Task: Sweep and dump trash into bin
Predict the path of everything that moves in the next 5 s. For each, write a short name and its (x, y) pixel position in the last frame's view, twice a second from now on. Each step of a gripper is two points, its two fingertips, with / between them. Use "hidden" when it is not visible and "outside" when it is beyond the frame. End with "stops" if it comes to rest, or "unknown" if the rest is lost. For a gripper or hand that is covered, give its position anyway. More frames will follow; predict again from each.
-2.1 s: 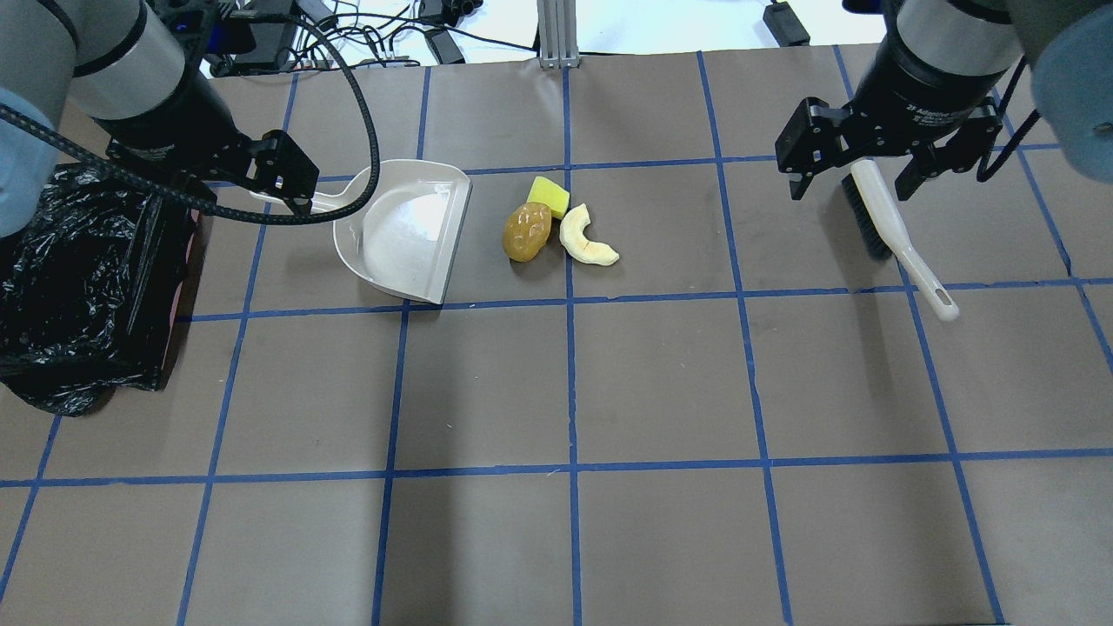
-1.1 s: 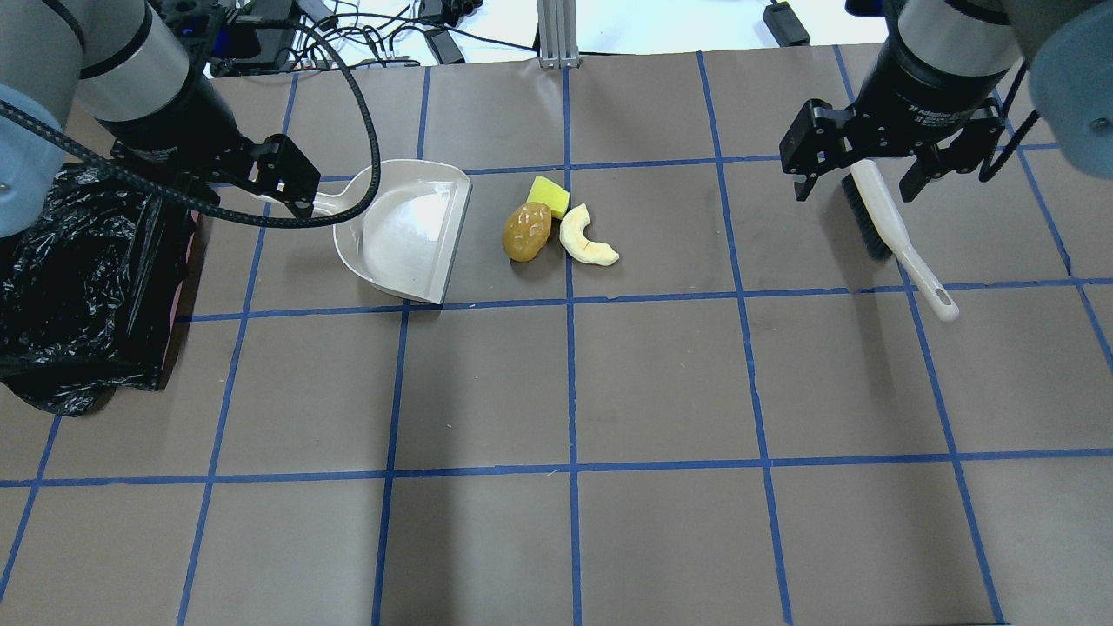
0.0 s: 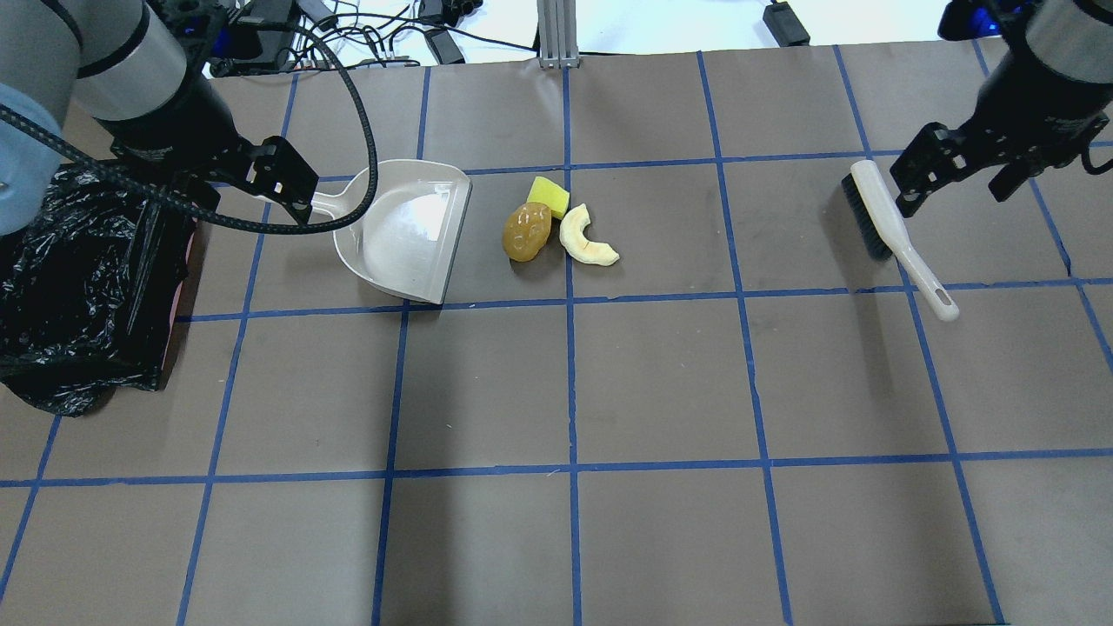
robot's left gripper: (222, 208)/(306, 217) (221, 200)/(295, 222) (235, 173)/(273, 218) (269, 167)/(270, 221) (284, 176)/(275, 227) (288, 178)/(280, 224) (288, 186)/(282, 223) (289, 198)/(286, 216) (287, 192)/(285, 210) (293, 188)/(290, 206) (299, 193)/(296, 211)
robot's right gripper: (903, 209)/(990, 195) (954, 237)/(1030, 221) (944, 267)/(1009, 246) (928, 282)/(985, 263) (908, 298)/(962, 286) (906, 304)/(955, 295) (907, 301)/(952, 293) (906, 300)/(945, 293) (911, 299)/(938, 294) stops

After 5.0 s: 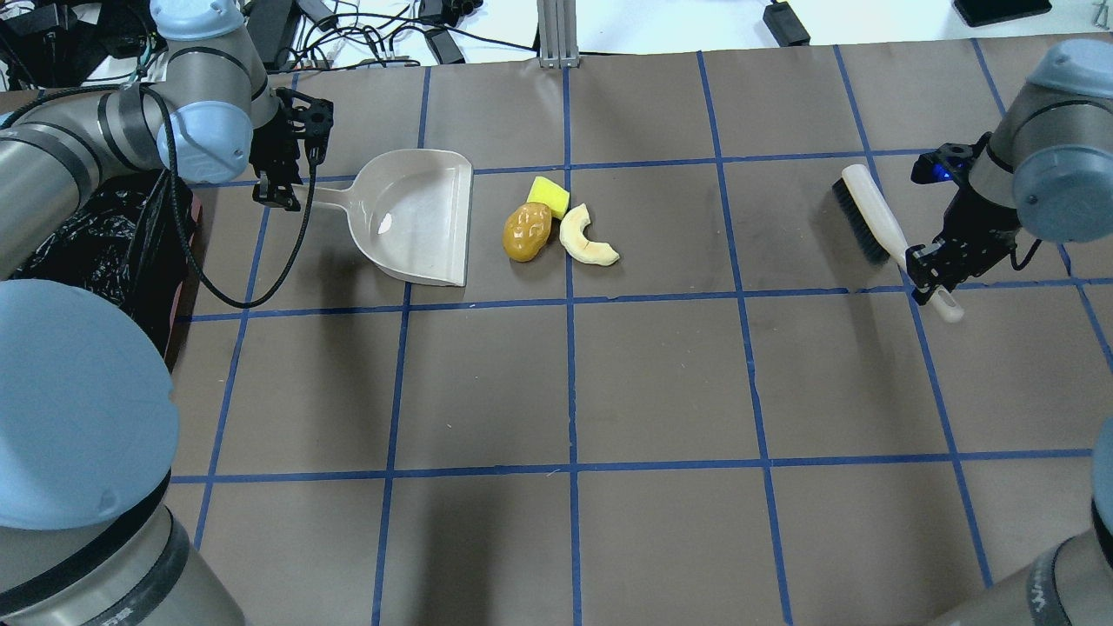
white hand brush with black bristles: (890, 237) (862, 225) (799, 221) (712, 231) (650, 246) (633, 258) (625, 259) (604, 247) (570, 238) (532, 241) (498, 237)
orange-brown potato: (527, 231) (527, 231) (527, 231) (527, 231) (527, 231) (527, 231) (527, 231) (525, 230) (514, 227) (494, 230) (464, 226)
yellow sponge piece: (548, 195) (548, 195) (548, 195) (548, 195) (548, 195) (548, 195) (547, 194) (539, 188) (523, 174) (503, 166) hidden
pale curved banana-like piece: (584, 238) (584, 238) (584, 238) (584, 238) (584, 238) (584, 238) (583, 237) (571, 229) (548, 214) (521, 207) hidden
robot's right gripper: (918, 298)/(935, 295) (877, 288)/(895, 286) (768, 281)/(788, 283) (673, 298)/(691, 303) (620, 318)/(639, 323) (606, 331)/(625, 335) (604, 330)/(623, 335) (579, 312)/(597, 317) (543, 304)/(561, 308) (513, 307)/(531, 311) (469, 299)/(486, 304)

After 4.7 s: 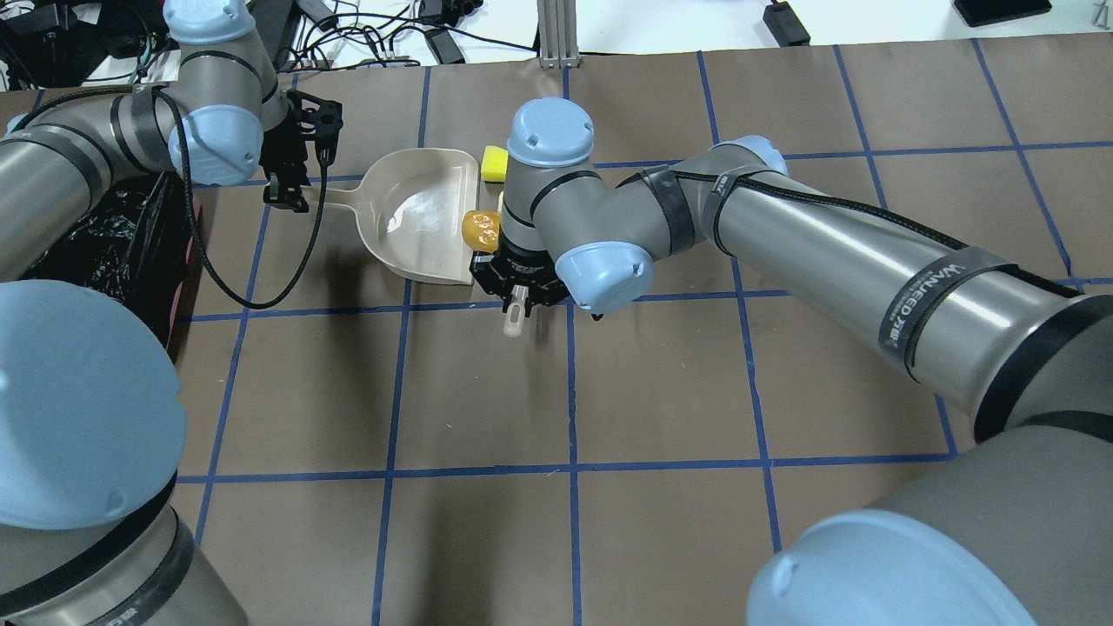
white hand brush with black bristles: (525, 242) (478, 234) (460, 233) (427, 229) (417, 218) (456, 192) (504, 174) (535, 170) (545, 164) (546, 151) (539, 151)
orange-brown potato: (489, 231) (446, 222) (433, 221) (428, 228) stops
pale curved banana-like piece: (515, 205) hidden hidden hidden hidden hidden (457, 183) stops
robot's right gripper: (499, 305)/(516, 309) (454, 296)/(472, 302) (419, 296)/(437, 302) (379, 292)/(397, 301) (381, 273)/(399, 282) (425, 245)/(444, 254) (493, 235)/(512, 239) (531, 241)/(549, 241) (543, 228)/(560, 229) (538, 214)/(555, 215) (534, 211)/(551, 212)

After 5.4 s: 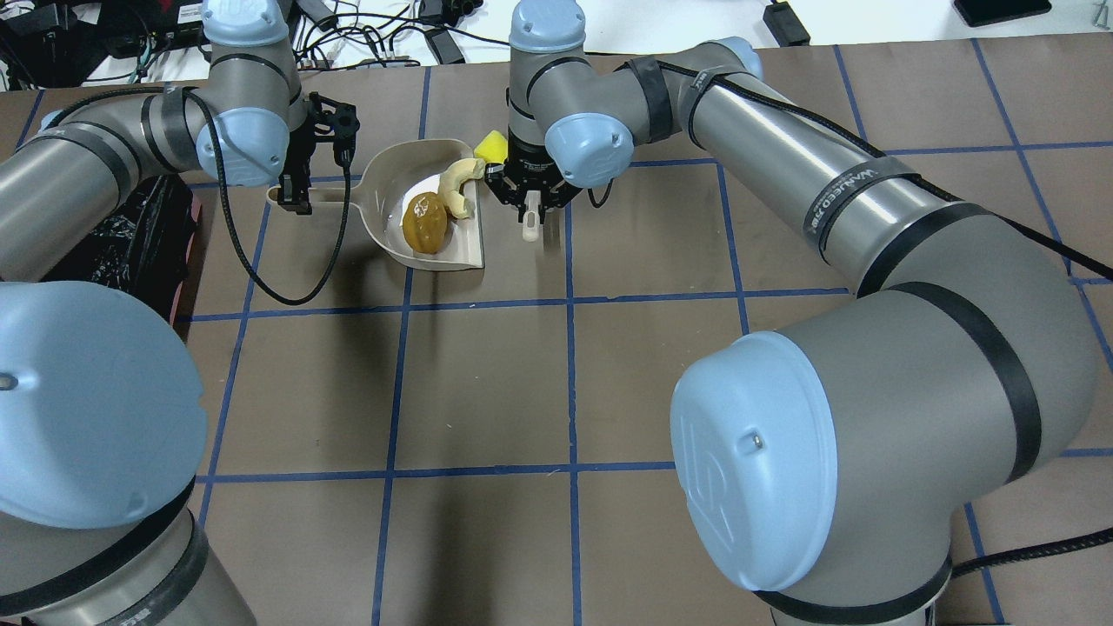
beige dustpan: (405, 203) (405, 203) (405, 203) (405, 203) (405, 203) (403, 196) (396, 183) (380, 174) (299, 153) (221, 149) (148, 167)
white hand brush with black bristles: (532, 153) (515, 165) (475, 193) (457, 204) (471, 191) (570, 154) (709, 123) (773, 130) (835, 167) (874, 193) (879, 201)
orange-brown potato: (424, 223) (423, 225) (419, 230) (420, 231) (421, 231) (419, 224) (412, 211) (398, 202) (316, 180) (236, 177) (158, 200)
yellow sponge piece: (494, 148) (480, 160) (450, 186) hidden (443, 179) (440, 169) (430, 154) (413, 144) (332, 119) (253, 113) (178, 132)
pale curved banana-like piece: (459, 186) (445, 188) (412, 194) (399, 200) (397, 200) (394, 193) (387, 180) (372, 172) (290, 151) (212, 146) (139, 163)
robot's left gripper: (306, 197)/(305, 214) (307, 197)/(306, 214) (307, 197)/(306, 214) (307, 196)/(306, 214) (306, 196)/(306, 214) (306, 192)/(305, 209) (295, 190)/(295, 207) (258, 184)/(260, 201) (191, 167)/(193, 185) (73, 178)/(74, 197) outside
robot's right gripper: (524, 218)/(541, 219) (497, 240)/(514, 240) (465, 268)/(482, 268) (446, 282)/(464, 283) (482, 251)/(500, 252) (553, 219)/(572, 220) (692, 193)/(713, 196) (819, 205)/(841, 206) (870, 242)/(891, 242) (892, 254)/(911, 254) (900, 265)/(919, 265)

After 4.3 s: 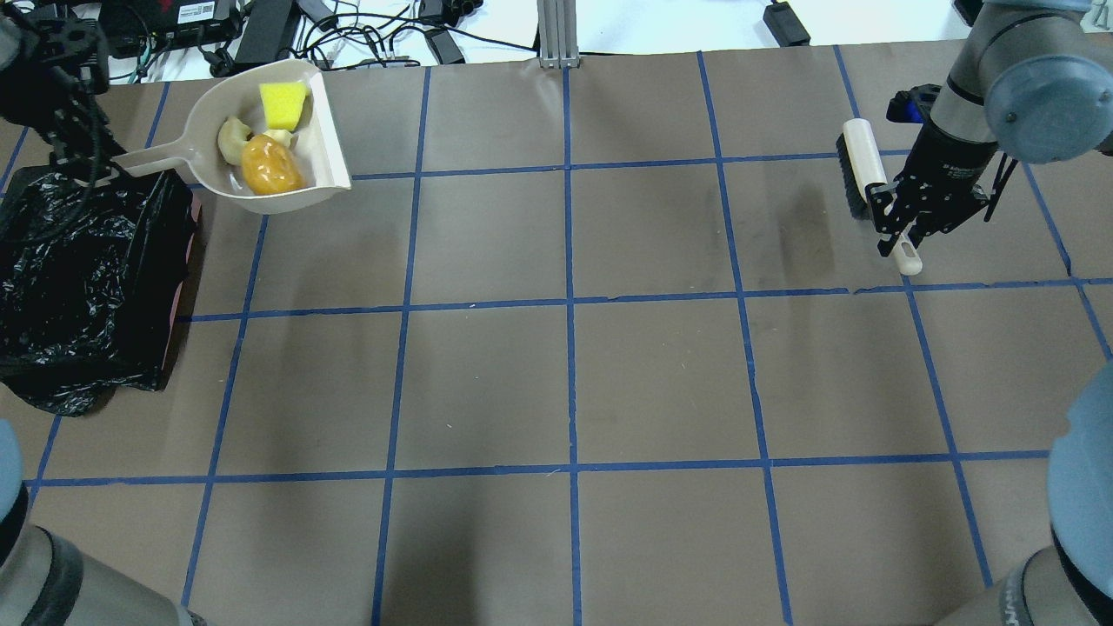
beige dustpan: (250, 141) (178, 160) (106, 179) (33, 197) (9, 241) (0, 265) (2, 265) (9, 261) (9, 258) (11, 256) (27, 231)
white hand brush with black bristles: (871, 190) (877, 198) (883, 206) (888, 214) (889, 215) (886, 217) stops
orange-brown potato: (268, 167) (190, 190) (112, 214) (33, 237) hidden hidden (6, 298) (54, 289) (111, 303) stops
yellow sponge piece: (283, 104) (209, 124) (134, 144) (59, 164) (31, 212) (25, 237) (40, 234) (88, 227) (122, 231) (124, 225) (129, 223)
pale curved banana-like piece: (242, 139) (169, 156) (96, 173) (23, 190) (6, 239) (0, 263) (4, 252) (44, 232) (106, 241) (118, 245) (120, 242)
robot's left gripper: (129, 168)/(131, 187) (13, 191)/(15, 210) outside outside outside outside outside outside outside outside outside
robot's right gripper: (883, 252)/(903, 252) (900, 259)/(919, 259) (899, 272)/(918, 272) (902, 275)/(921, 275) (901, 277)/(920, 276) (901, 278)/(921, 277) (896, 278)/(926, 277) (898, 255)/(940, 255) (920, 201)/(997, 200) (901, 177)/(992, 169) (814, 204)/(904, 191)

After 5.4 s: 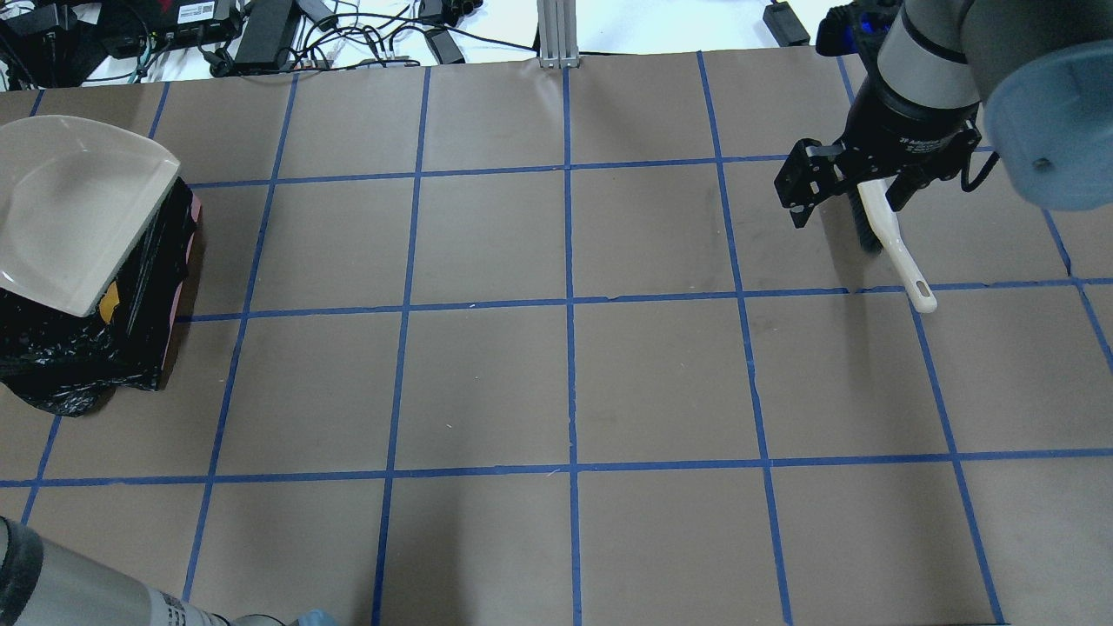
beige dustpan: (63, 209) (201, 180) (319, 174) (373, 198) (388, 209) stops
robot's left gripper: outside (85, 125)/(73, 145) (217, 153)/(210, 171) (281, 181)/(276, 198) (293, 192)/(288, 209) (290, 181)/(283, 212) (266, 128)/(261, 181) (295, 108)/(322, 161) (257, 150)/(331, 177) (211, 184)/(305, 181) (182, 184)/(276, 173)
robot's right gripper: (799, 219)/(887, 205) (799, 220)/(888, 206) (804, 236)/(893, 222) (803, 224)/(892, 210) (790, 207)/(877, 193) (767, 206)/(853, 197) (774, 218)/(861, 209) (787, 232)/(876, 221) stops

